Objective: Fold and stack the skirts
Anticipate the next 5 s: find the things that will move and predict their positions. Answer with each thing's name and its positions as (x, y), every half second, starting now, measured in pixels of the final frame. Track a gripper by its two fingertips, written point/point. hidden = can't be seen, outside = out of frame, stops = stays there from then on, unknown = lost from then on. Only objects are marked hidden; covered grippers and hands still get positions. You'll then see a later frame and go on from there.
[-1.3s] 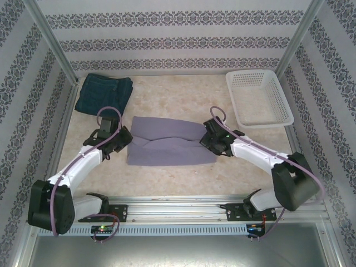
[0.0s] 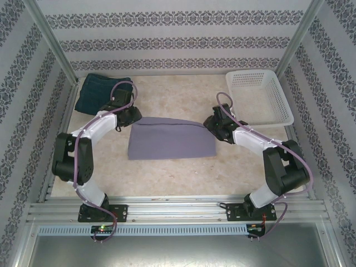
purple skirt: (171, 139) (171, 138) (171, 138) (171, 137) (170, 138) (169, 138) (170, 138) (171, 137) (172, 136) (169, 136) (163, 137)
robot's left gripper: (130, 120)/(137, 116) (140, 119)/(156, 110) (145, 131)/(158, 121) (155, 146)/(164, 133) (147, 148)/(155, 133) (136, 150)/(148, 136) (130, 134)/(142, 129) (132, 144)/(137, 143) (135, 143)/(139, 141) stops
robot's right gripper: (208, 123)/(215, 129) (190, 115)/(204, 124) (187, 120)/(200, 129) (178, 132)/(189, 144) (193, 137)/(206, 148) (196, 134)/(210, 145) (204, 136)/(214, 141) (201, 140)/(209, 144) (201, 140)/(201, 141) (201, 133)/(202, 134) (177, 129)/(178, 129)

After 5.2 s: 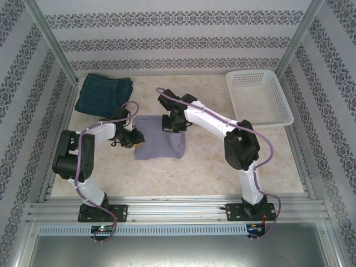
purple skirt: (160, 137) (157, 137) (153, 137) (150, 138) (148, 139) (150, 139) (155, 138) (159, 140) (160, 142) (160, 141) (159, 134)
robot's left gripper: (139, 144)/(143, 142) (138, 144)/(143, 142) (133, 143)/(137, 142) (134, 147)/(137, 145) (111, 138)/(121, 133) (135, 135)/(142, 131) (142, 147)/(148, 142) (142, 125)/(152, 122) (136, 145)/(144, 141) (138, 140)/(141, 139) (137, 131)/(139, 130)
robot's right gripper: (170, 131)/(171, 131) (157, 136)/(158, 136) (156, 136)/(156, 136) (147, 135)/(149, 136) (132, 127)/(142, 131) (148, 105)/(163, 111) (152, 120)/(165, 127) (168, 125)/(183, 131) (165, 125)/(174, 124) (163, 126)/(163, 126) (167, 117)/(171, 116)

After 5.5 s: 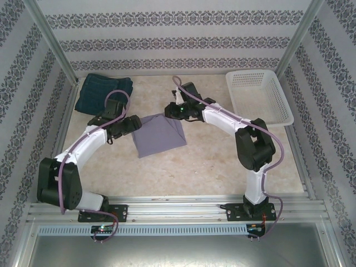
purple skirt: (159, 134) (159, 133) (161, 131) (161, 130) (161, 130) (161, 131) (161, 130) (152, 123) (136, 112) (117, 94) (104, 91)
robot's left gripper: (124, 131)/(138, 125) (132, 141)/(142, 134) (135, 142)/(141, 136) (144, 134)/(147, 131) (131, 133)/(139, 129) (134, 139)/(147, 131) (142, 134)/(143, 133) (137, 129)/(138, 129) (124, 101)/(125, 101) (106, 79)/(107, 79) (80, 81)/(81, 81)
robot's right gripper: (165, 114)/(168, 115) (163, 128)/(164, 128) (166, 128)/(166, 128) (166, 128)/(166, 128) (165, 128)/(166, 128) (165, 128)/(166, 128) (165, 128)/(165, 128) (171, 106)/(185, 113) (187, 102)/(201, 110) (189, 105)/(204, 113) (193, 109)/(208, 117)

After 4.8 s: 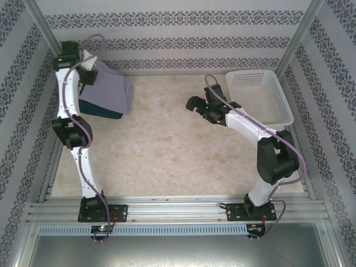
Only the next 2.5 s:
robot's left gripper: (91, 80)/(91, 80) (80, 85)/(82, 85) (59, 75)/(79, 72) (68, 109)/(88, 100) (81, 150)/(98, 139) (95, 129)/(112, 123)
robot's right gripper: (190, 106)/(206, 114) (194, 109)/(211, 117) (211, 111)/(230, 117) (231, 119)/(251, 123) (233, 115)/(252, 117) (231, 115)/(250, 115)

